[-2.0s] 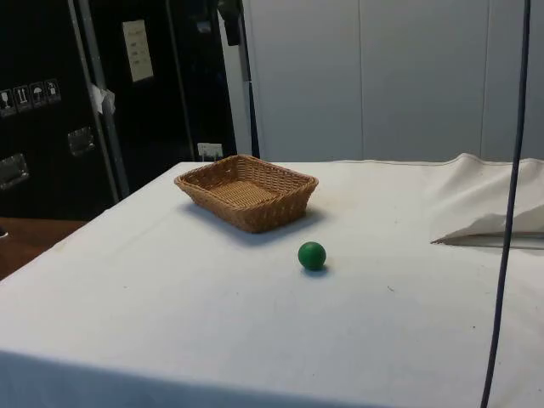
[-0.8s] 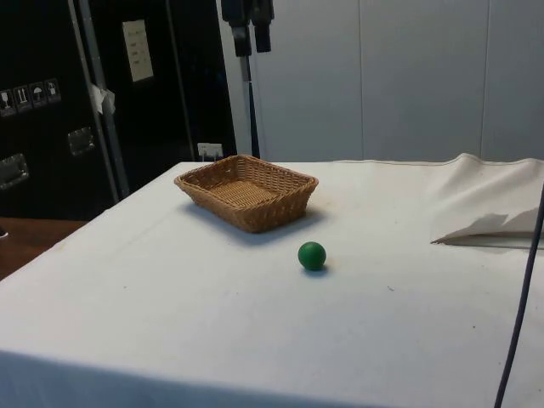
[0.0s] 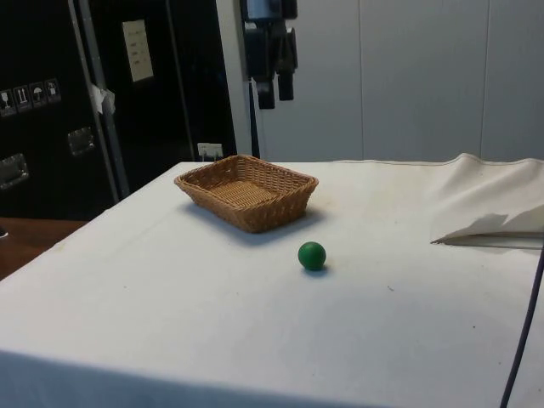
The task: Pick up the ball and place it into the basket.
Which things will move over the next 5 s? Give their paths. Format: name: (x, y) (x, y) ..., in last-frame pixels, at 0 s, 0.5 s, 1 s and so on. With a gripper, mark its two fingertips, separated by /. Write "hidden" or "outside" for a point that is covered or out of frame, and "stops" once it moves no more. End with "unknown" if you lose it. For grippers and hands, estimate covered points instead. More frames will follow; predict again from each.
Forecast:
green ball: (312, 256) (312, 256) (312, 256) (312, 256) (312, 256) (312, 256) (312, 256) (313, 256) (312, 254) (307, 238) (296, 210)
black two-finger gripper: (267, 107)/(286, 99) (280, 139)/(298, 128) (290, 171)/(307, 156) (299, 203)/(316, 183) (304, 234)/(321, 209) (308, 257)/(325, 231) (308, 269)/(325, 243) (308, 269)/(322, 247) (308, 267)/(319, 248) (302, 252)/(313, 231) (291, 224)/(303, 205)

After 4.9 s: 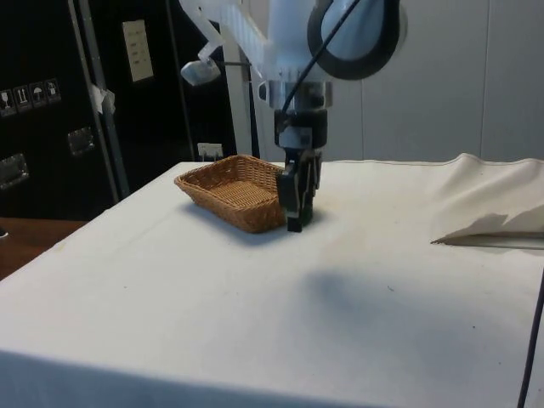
green ball: (299, 216) (286, 189) (275, 165) (265, 141) (253, 128) (247, 131) (246, 139) (246, 150) (249, 172) (252, 185) (254, 200)
black two-finger gripper: (294, 229)/(306, 210) (280, 201)/(292, 185) (269, 177)/(281, 163) (259, 153)/(271, 140) (247, 140)/(259, 128) (241, 142)/(252, 130) (240, 149)/(251, 138) (240, 160)/(251, 148) (244, 182)/(254, 169) (246, 196)/(257, 182) (242, 195)/(261, 179)

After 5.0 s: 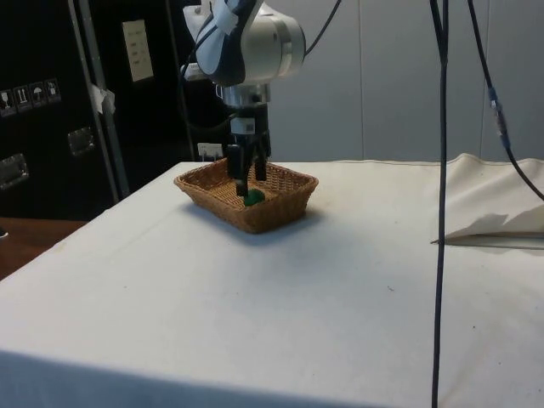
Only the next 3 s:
green ball: (254, 200) (264, 207) stops
black two-finger gripper: (242, 195)/(261, 179) (239, 178)/(259, 167) (233, 159)/(254, 148) (224, 144)/(246, 134) (213, 141)/(237, 131) (210, 149)/(231, 137) (204, 144)/(225, 132)

